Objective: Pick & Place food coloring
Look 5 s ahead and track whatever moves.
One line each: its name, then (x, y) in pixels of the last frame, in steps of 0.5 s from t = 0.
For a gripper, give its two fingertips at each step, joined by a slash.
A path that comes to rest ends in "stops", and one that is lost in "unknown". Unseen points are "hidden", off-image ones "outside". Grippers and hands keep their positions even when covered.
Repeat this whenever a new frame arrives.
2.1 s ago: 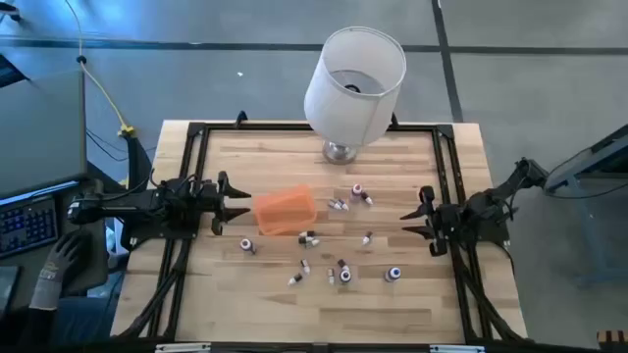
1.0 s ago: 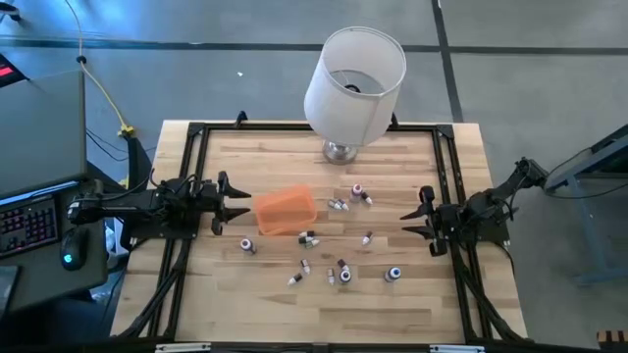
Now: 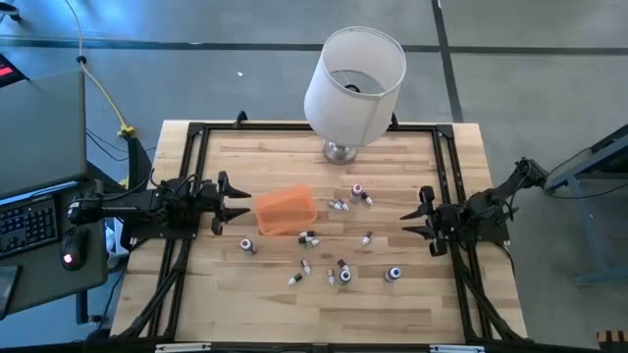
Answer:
robot's right gripper: (402, 227)/(401, 220) (402, 227)/(401, 220) (402, 227)/(401, 220) (402, 227)/(401, 220) (402, 227)/(401, 220) (402, 227)/(401, 220) (402, 227)/(401, 220) (402, 227)/(401, 220) (406, 222)/(405, 215) (417, 220)/(417, 212) (422, 226)/(421, 217)

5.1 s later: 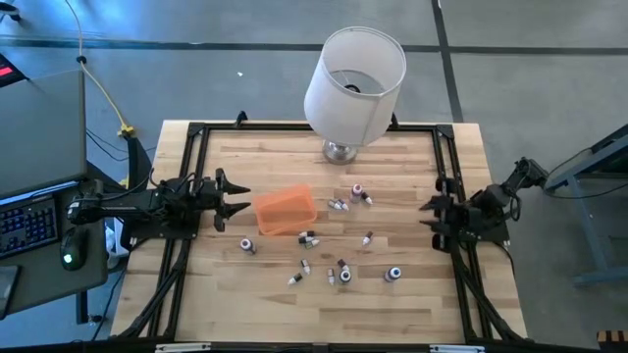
large pink food coloring bottle: (356, 193) (356, 193) (356, 193) (356, 193) (357, 193) (357, 190) (347, 183) (318, 183) (295, 186) stops
robot's left gripper: (250, 191)/(251, 203) (248, 181)/(250, 193) (244, 173)/(247, 185) stops
robot's right gripper: (418, 217)/(419, 209) (396, 192)/(398, 185) (371, 182)/(373, 177) (347, 189)/(348, 183) (349, 186)/(351, 181) (351, 182)/(351, 182) (338, 171)/(338, 170) (297, 172)/(297, 171) (284, 179)/(284, 178) stops

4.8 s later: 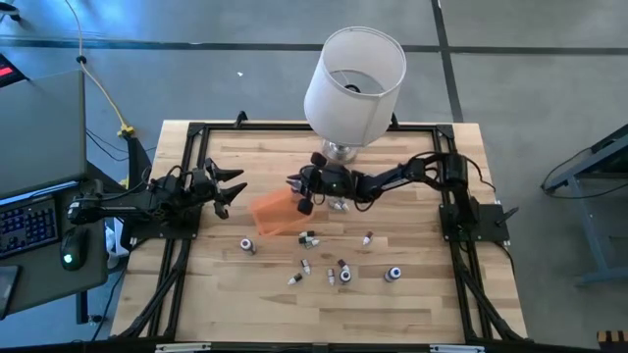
large dark food coloring bottle: (248, 246) (248, 246) (248, 246) (248, 246) (249, 246) (251, 244) (259, 229) (284, 203) (296, 203) stops
robot's left gripper: (243, 172)/(247, 183) (245, 175)/(247, 186) (246, 207)/(244, 219) (248, 232)/(241, 244) (252, 235)/(247, 248) (252, 239)/(252, 240) (255, 219)/(255, 222) (284, 196)/(284, 198) (298, 195)/(299, 197) (301, 193)/(302, 196) (303, 190)/(304, 193)
robot's right gripper: (288, 181)/(288, 179) (284, 178)/(285, 175) (287, 181)/(287, 177) (293, 181)/(293, 178) (293, 181)/(294, 178) (293, 181)/(294, 178) (312, 175)/(313, 172) (340, 188)/(340, 186) stops

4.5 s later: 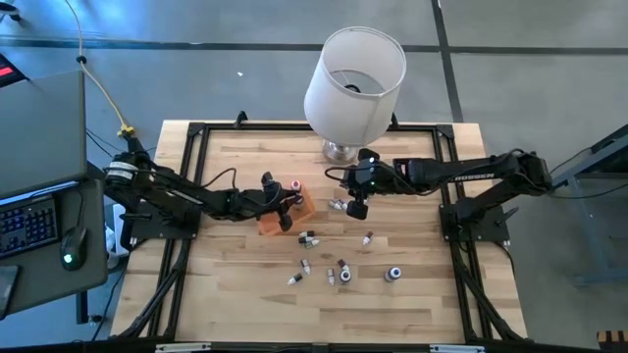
robot's left gripper: (301, 193)/(302, 196) (303, 190)/(304, 193) (305, 189)/(306, 193) (305, 190)/(306, 194) (305, 192)/(306, 195) (304, 186)/(306, 195) (301, 174)/(304, 184) (290, 167)/(293, 177) stops
robot's right gripper: (341, 185)/(341, 184) (340, 185)/(341, 184) (341, 183)/(341, 182) (341, 182)/(341, 181) (341, 182)/(341, 181) (341, 183)/(341, 181) (339, 215)/(339, 213) (342, 237)/(338, 230) (337, 255)/(333, 248) (337, 281)/(333, 276) (341, 281)/(337, 276)

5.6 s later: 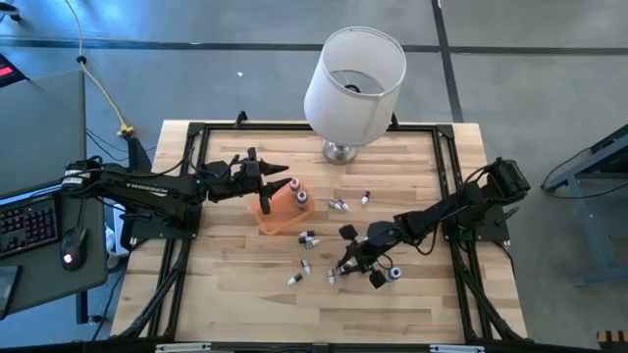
large dark food coloring bottle: (344, 271) (323, 250) (309, 206) stops
robot's right gripper: (339, 273)/(337, 270) (317, 243)/(317, 241) (305, 199)/(305, 197) (304, 195)/(304, 193) (306, 199)/(307, 194) (305, 199)/(306, 191) (361, 277)/(356, 270) (386, 291)/(381, 286) (381, 271)/(378, 266) (389, 275)/(386, 269) (387, 278)/(384, 272)

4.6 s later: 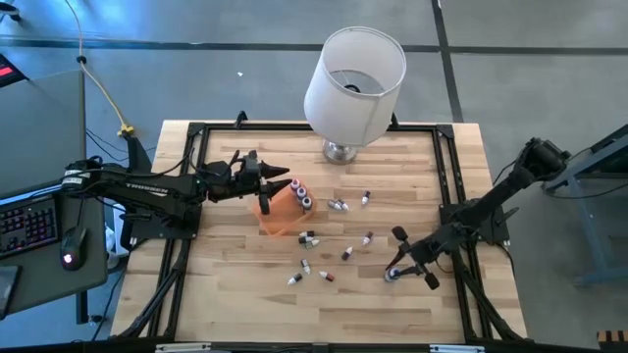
large blue food coloring bottle: (392, 275) (389, 270) (382, 261) (351, 241) (304, 217) (294, 207) stops
robot's left gripper: (290, 170)/(292, 179) (290, 170)/(292, 179) (290, 170)/(292, 179) (290, 169)/(292, 179) (272, 147)/(277, 157) (265, 151)/(270, 161) (265, 151)/(270, 161) (265, 152)/(270, 161) (268, 158)/(272, 168) (279, 215)/(275, 226) (283, 225)/(282, 236)
robot's right gripper: (390, 277)/(386, 271) (387, 277)/(383, 272) (380, 265)/(380, 264) (352, 240)/(352, 239) (293, 211)/(293, 210) (284, 198)/(284, 198) (287, 201)/(287, 199) (285, 198)/(286, 193) (321, 223)/(321, 219) (360, 209)/(360, 205) (363, 195)/(362, 191)

